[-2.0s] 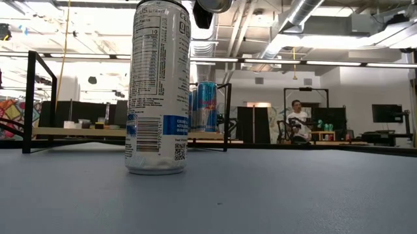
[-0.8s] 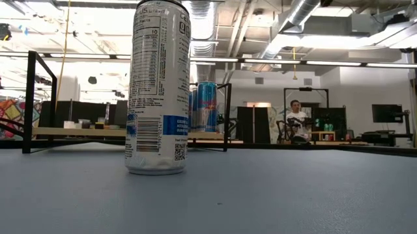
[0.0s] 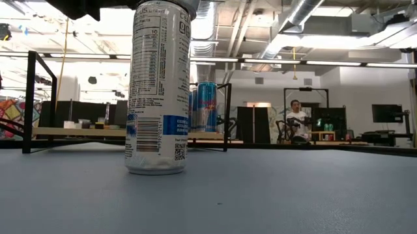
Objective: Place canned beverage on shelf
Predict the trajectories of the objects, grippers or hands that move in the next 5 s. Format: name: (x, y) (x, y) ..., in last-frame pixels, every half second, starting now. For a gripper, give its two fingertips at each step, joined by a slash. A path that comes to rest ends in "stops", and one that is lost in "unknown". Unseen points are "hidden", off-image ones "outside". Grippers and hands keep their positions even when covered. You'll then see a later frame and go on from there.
white and blue Celsius Arctic Vibe can: (182, 1) (182, 1) (183, 1) (185, 2) (191, 3) (203, 11) (214, 24) (225, 38) (229, 43) stops
left gripper: outside outside outside outside outside outside outside (194, 8)/(200, 13) (196, 9)/(202, 15) (207, 7)/(204, 18) (213, 7)/(207, 19)

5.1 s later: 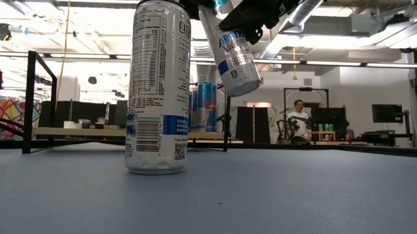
white and blue Celsius Arctic Vibe can: (229, 44) (229, 53) (226, 54) (214, 64) (195, 66) (146, 36) (108, 31) (98, 63) (106, 83) (115, 94) (116, 99)
left gripper: (214, 7)/(207, 19) (214, 13)/(207, 24) (214, 17)/(207, 26) (205, 28)/(200, 34) (198, 37)/(194, 40) outside outside (103, 38)/(104, 37) (108, 59)/(113, 57) (115, 72)/(120, 68) (117, 78)/(121, 74)
right gripper: (220, 27)/(223, 36) (217, 35)/(223, 43) (218, 35)/(224, 44) (223, 45)/(228, 50) (232, 56)/(237, 57) (258, 64)/(262, 65) (273, 69)/(277, 71) stops

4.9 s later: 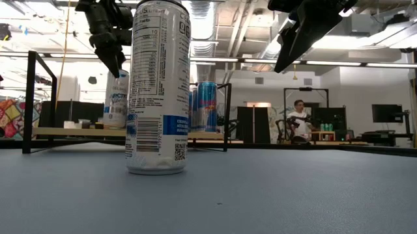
left gripper: (117, 78)/(121, 74) (116, 79)/(119, 75) (114, 80)/(117, 77) (112, 82)/(115, 77) (108, 82)/(112, 77) (99, 74)/(102, 71) (93, 66)/(96, 62) outside outside outside outside
right gripper: (275, 71)/(278, 72) (275, 71)/(278, 72) (275, 71)/(278, 72) (275, 71)/(278, 72) (276, 71)/(279, 72) (274, 70)/(278, 72) (260, 60)/(263, 64) (226, 37)/(230, 47) (193, 14)/(197, 30) (170, 0)/(175, 23) (166, 0)/(172, 33)

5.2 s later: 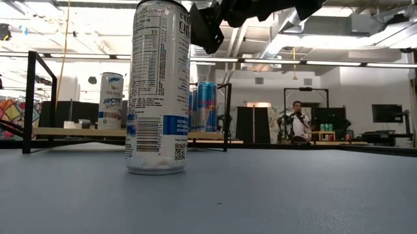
white and blue Celsius Arctic Vibe can: (159, 87) (158, 87) (158, 92) (191, 102) hidden hidden hidden hidden hidden hidden hidden
right gripper: (165, 0)/(171, 36) (151, 8)/(163, 47) (137, 27)/(156, 58) (163, 62)/(185, 74) outside outside outside outside outside outside outside

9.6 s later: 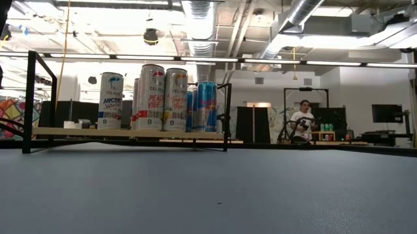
white and blue Celsius Arctic Vibe can: hidden hidden (249, 2) (238, 9) (229, 14) (227, 15) (227, 14) (227, 14) (229, 14) (229, 16) (223, 1)
right gripper: outside outside (272, 12)/(238, 3) (258, 24)/(228, 14) (242, 36)/(217, 20) (238, 38)/(215, 21) (238, 38)/(215, 21) (240, 37)/(216, 20) (242, 37)/(217, 20) (248, 25)/(220, 13) outside

